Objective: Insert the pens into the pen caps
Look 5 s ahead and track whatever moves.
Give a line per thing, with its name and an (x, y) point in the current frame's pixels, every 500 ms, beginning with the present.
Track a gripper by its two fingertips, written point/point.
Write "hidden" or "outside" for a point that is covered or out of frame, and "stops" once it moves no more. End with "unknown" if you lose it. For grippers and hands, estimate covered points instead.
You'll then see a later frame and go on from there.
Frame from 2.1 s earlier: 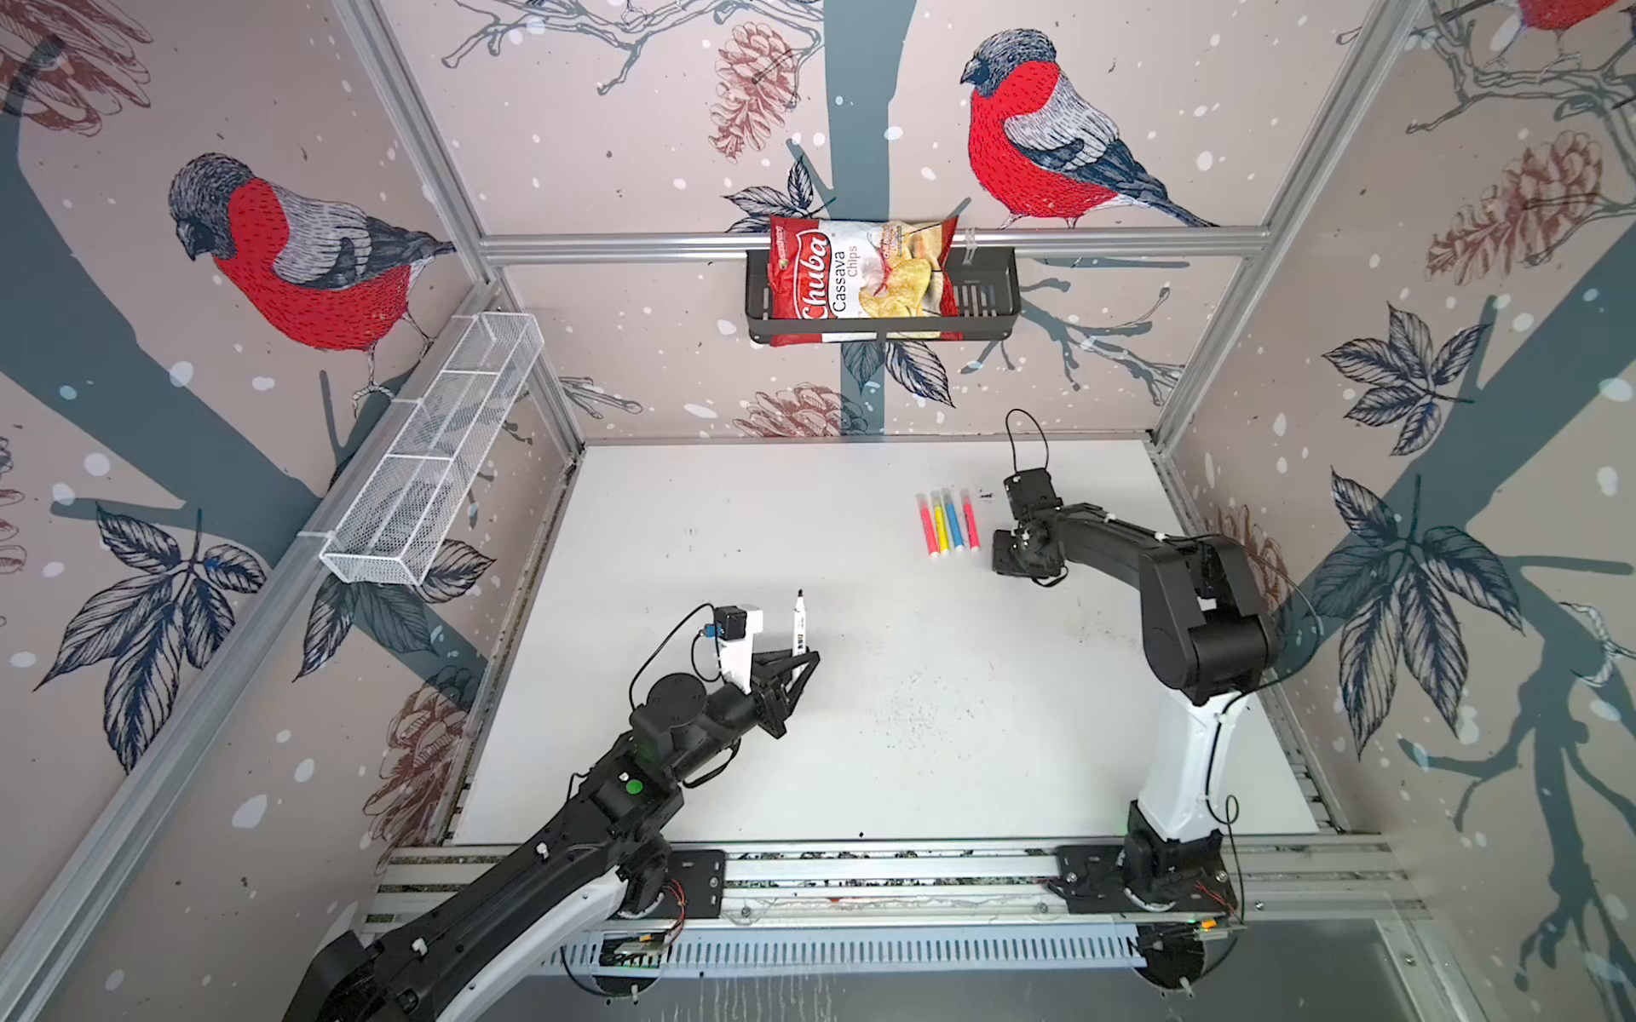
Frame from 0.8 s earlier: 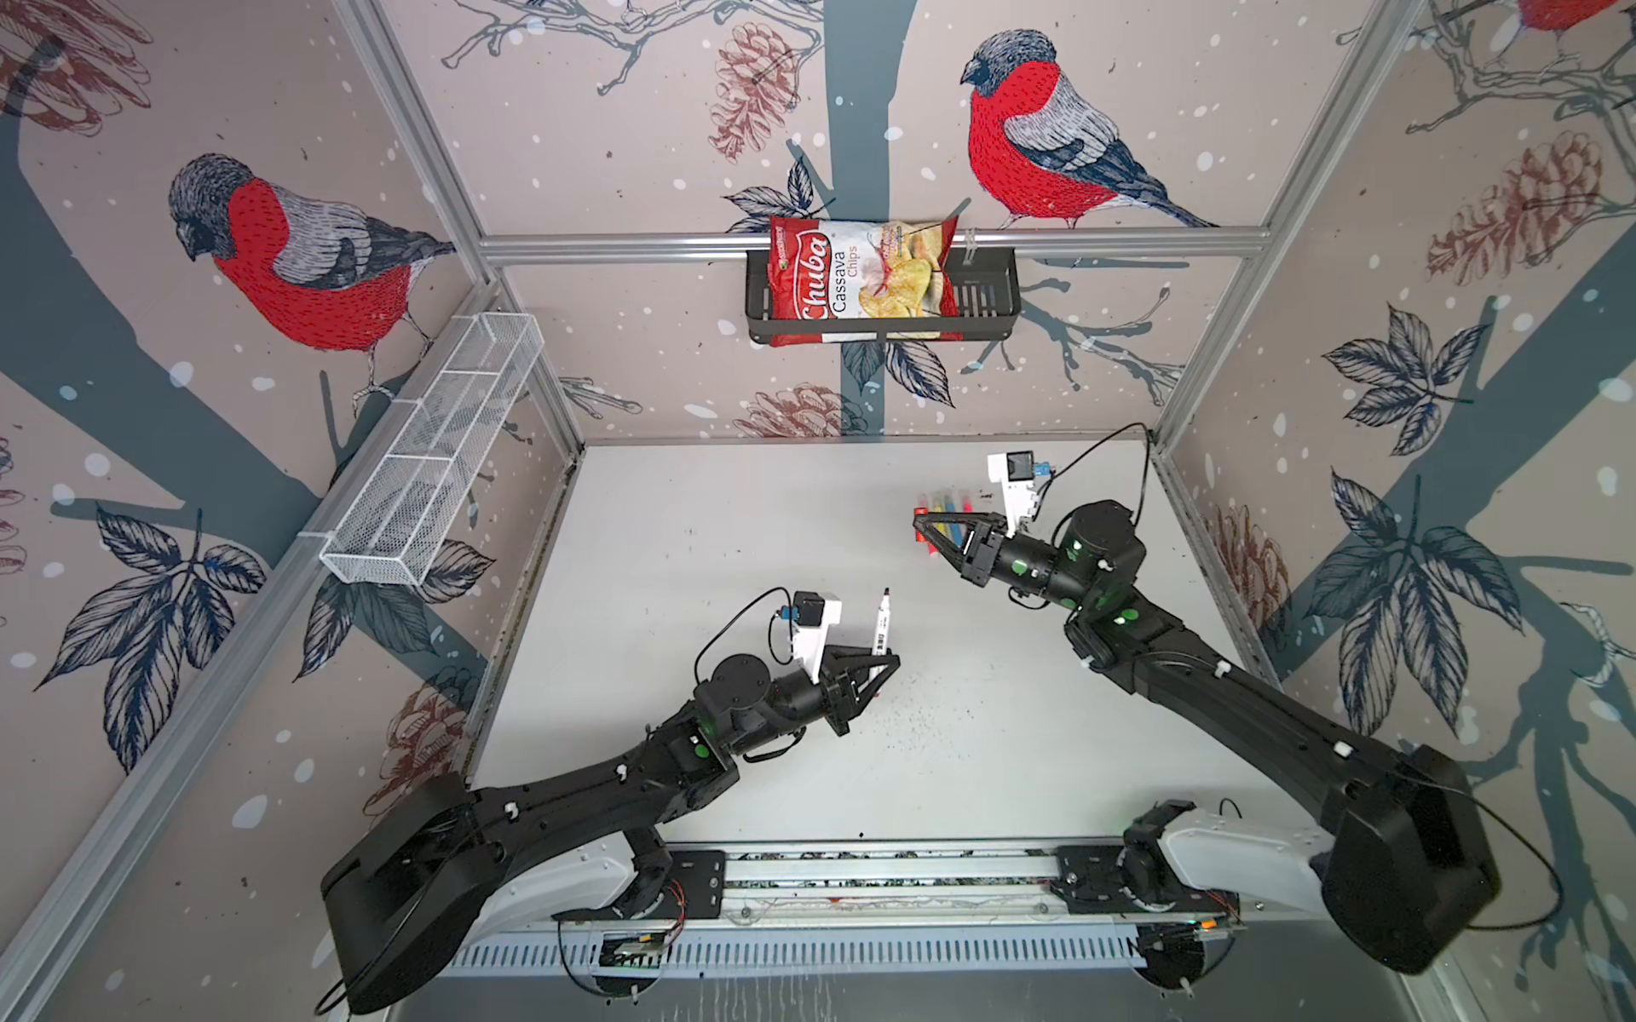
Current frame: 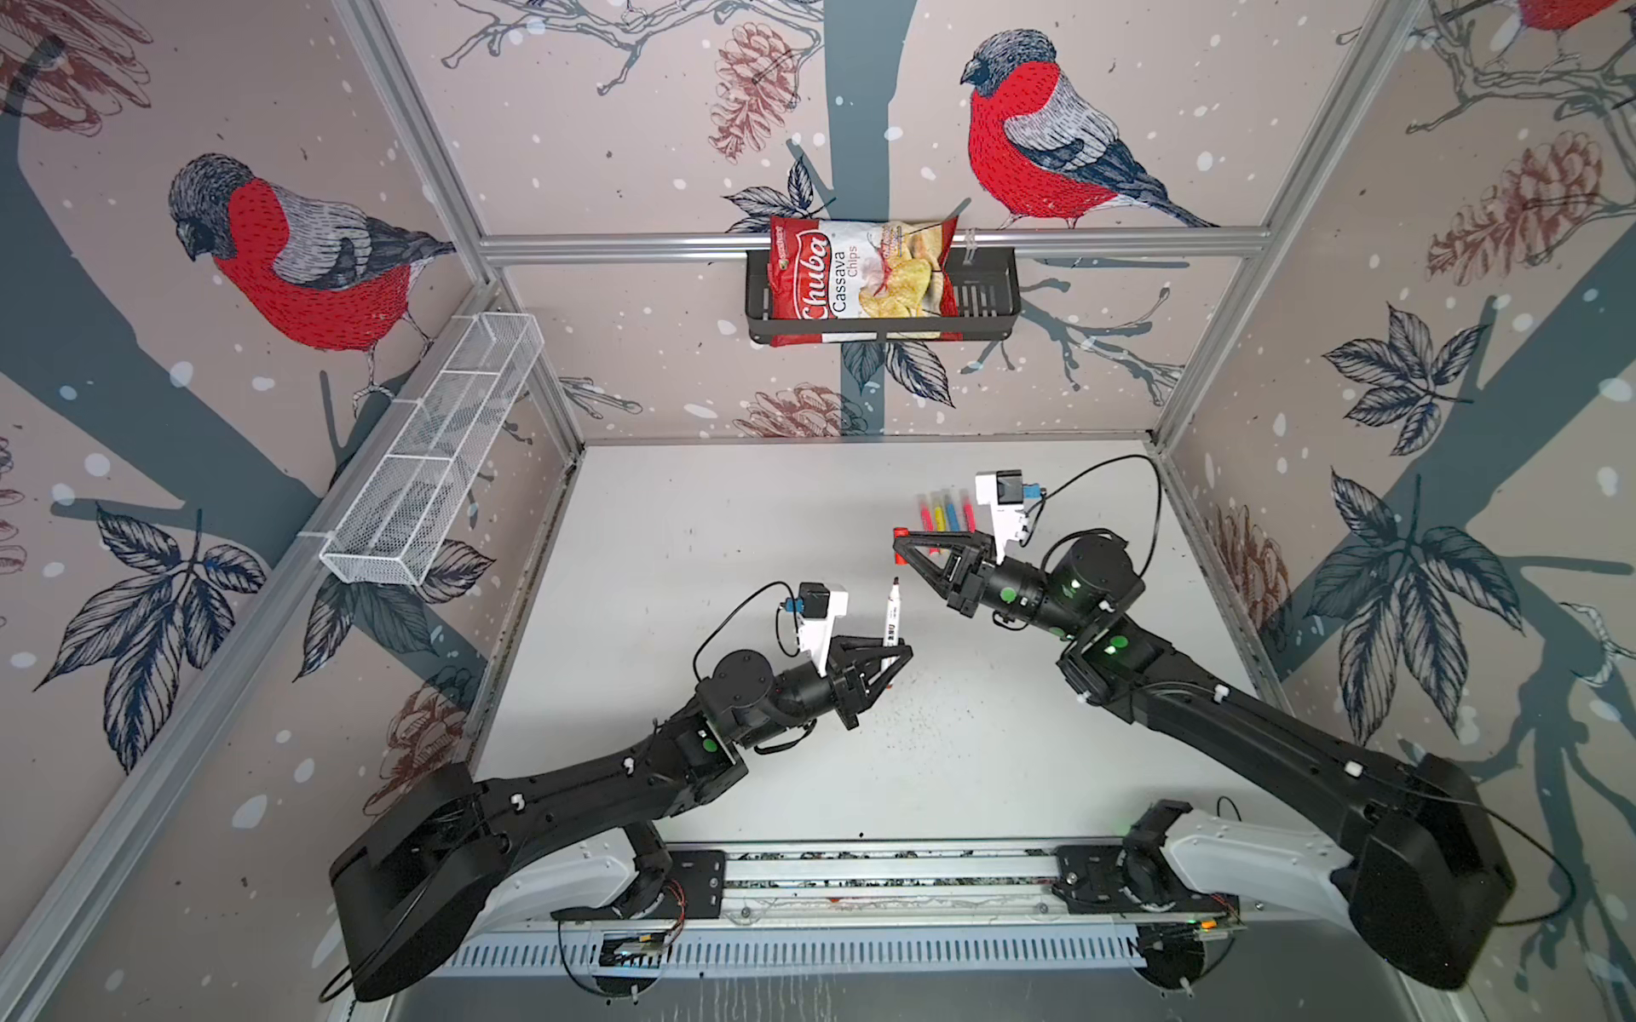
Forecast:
white marker pen: (892, 616) (892, 608) (887, 615) (882, 629) (864, 613) (847, 612) (851, 616) (854, 622) (855, 637) (852, 657) (848, 659)
red pen cap: (900, 547) (895, 560) (889, 578) (884, 593) (862, 575) (845, 578) (851, 583) (854, 588) (857, 605) (857, 626) (852, 629)
robot's left gripper: (905, 646)/(911, 651) (905, 641)/(910, 647) (903, 640)/(909, 646) (896, 655)/(901, 661) (878, 633)/(884, 639) (864, 638)/(870, 644) (867, 641)/(873, 647) (872, 643)/(878, 650) (871, 666)/(878, 672) (863, 678)/(868, 684) (860, 686)/(865, 692)
robot's right gripper: (897, 540)/(899, 537) (893, 556)/(895, 552) (883, 574)/(885, 569) (879, 595)/(881, 590) (870, 621)/(885, 594) (890, 574)/(919, 544) (835, 562)/(861, 537) (830, 570)/(836, 564) (829, 608)/(835, 602) (830, 619)/(836, 614) (829, 625)/(834, 619)

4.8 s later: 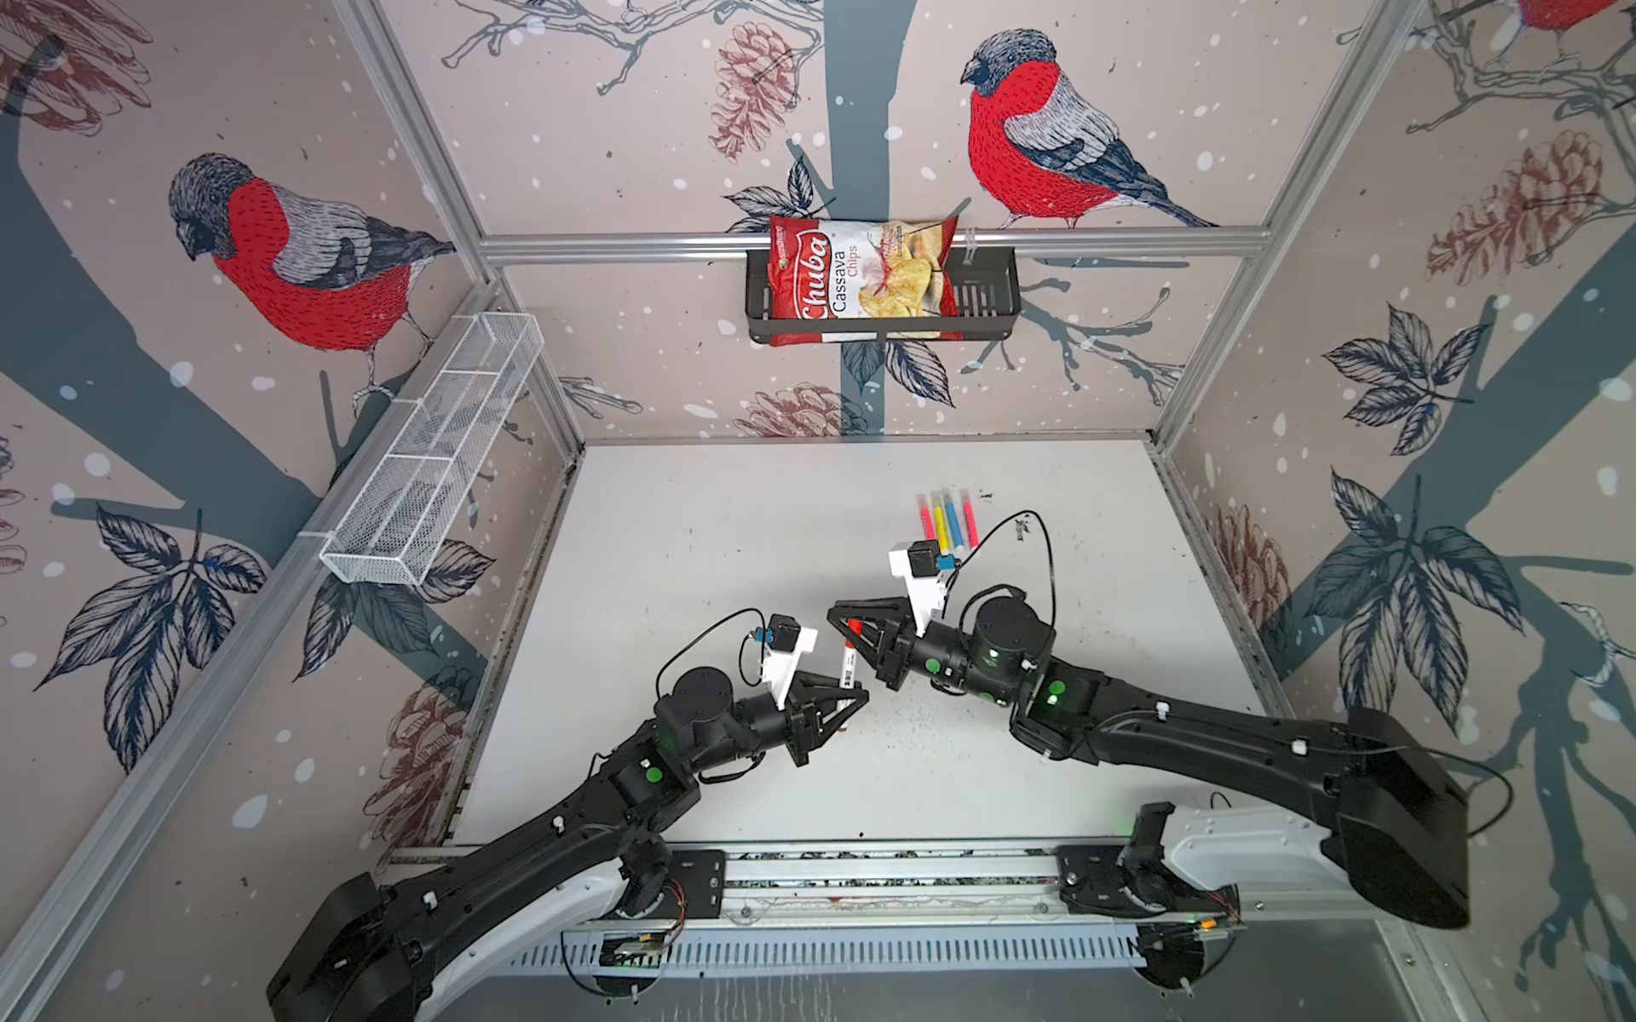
white marker pen: (849, 662) (847, 656) (834, 627) (850, 588) (872, 542) (887, 527) (901, 517) (909, 525) (925, 542) stops
red pen cap: (854, 631) (850, 625) (830, 594) (846, 556) (872, 516) (886, 502) (898, 491) (905, 497) (917, 514) stops
robot's left gripper: (859, 681)/(865, 688) (860, 687)/(865, 693) (852, 636)/(857, 642) (864, 620)/(870, 625) (883, 571)/(891, 571) (903, 551)/(910, 549) (908, 542)/(916, 541) (912, 542)/(920, 541) (913, 546)/(926, 542) (913, 541)/(926, 538) (881, 515)/(904, 516)
robot's right gripper: (829, 622)/(835, 616) (829, 626)/(835, 620) (923, 606)/(948, 559) (953, 597)/(991, 571) (958, 592)/(1006, 585) (979, 602)/(1028, 598) (979, 608)/(1028, 605) (980, 610)/(1029, 607) (981, 610)/(1029, 607) (982, 608)/(1030, 607) (1012, 578)/(1072, 587)

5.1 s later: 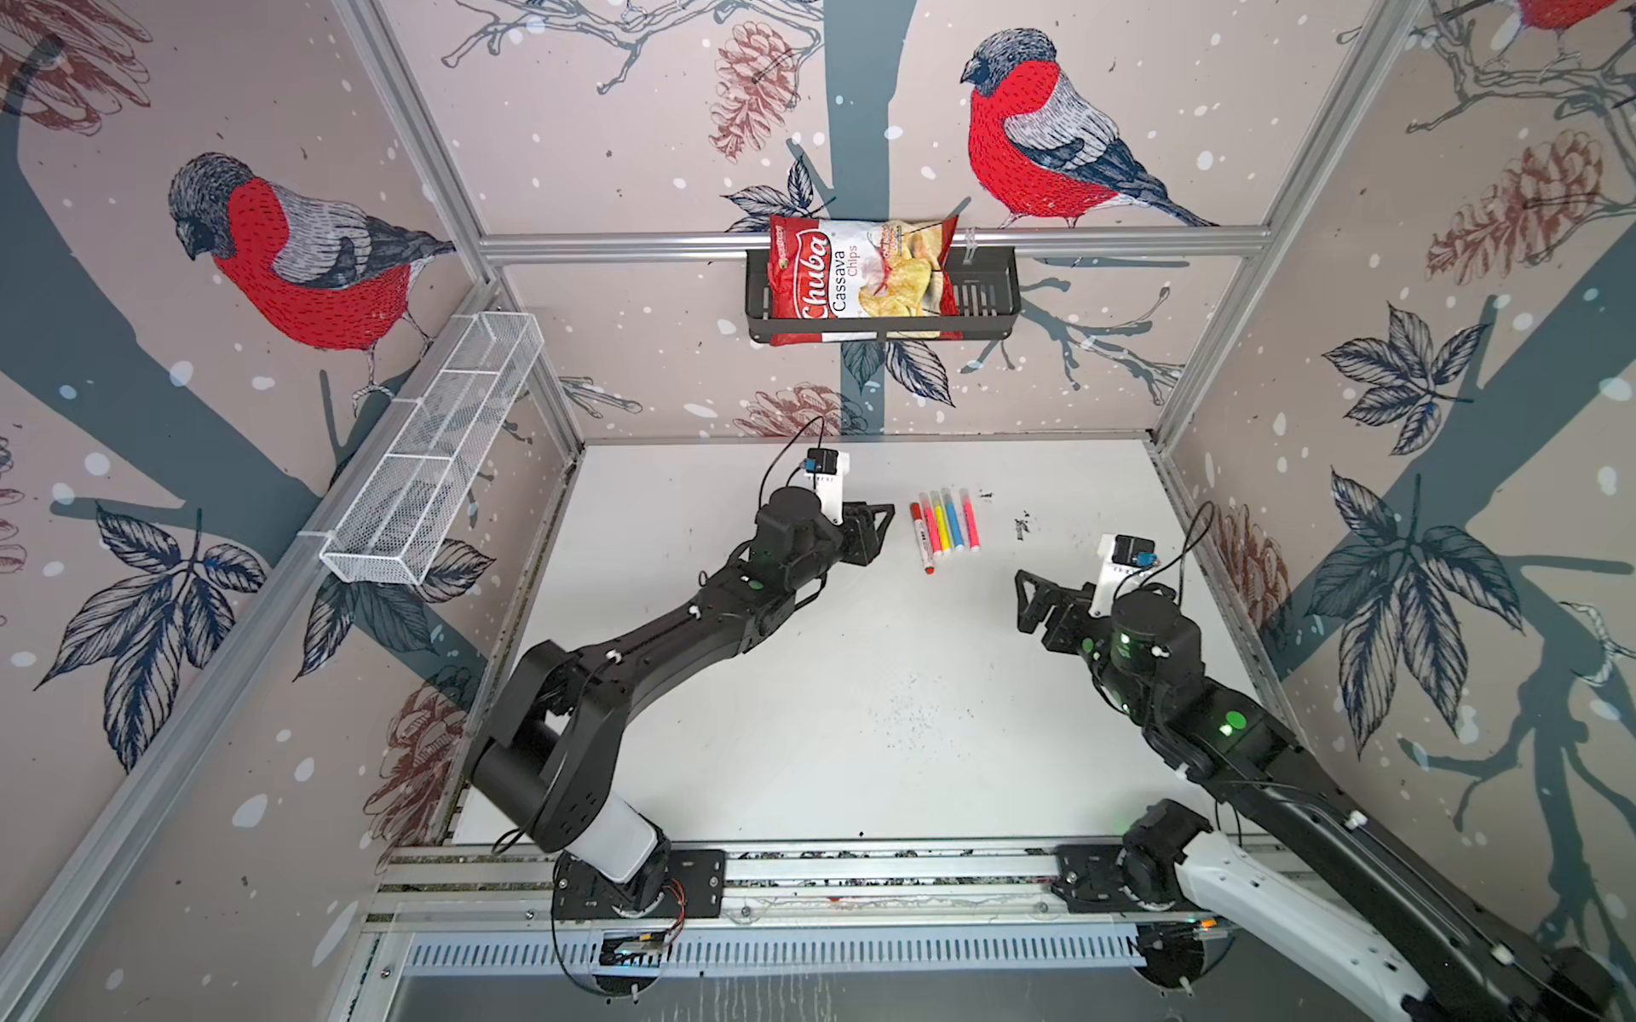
robot's left gripper: (867, 506)/(893, 510) (760, 519)/(814, 526) (650, 602)/(719, 588) (616, 639)/(682, 617) (606, 633)/(670, 603) (596, 622)/(657, 586) (613, 613)/(677, 597) (601, 574)/(666, 556) stops
robot's right gripper: (1020, 575)/(1083, 586) (1065, 577)/(1134, 600) (1095, 602)/(1166, 632) (1120, 605)/(1190, 638) (1138, 586)/(1206, 622) (1100, 591)/(1169, 613) (1100, 576)/(1169, 596) (1101, 559)/(1167, 580) stops

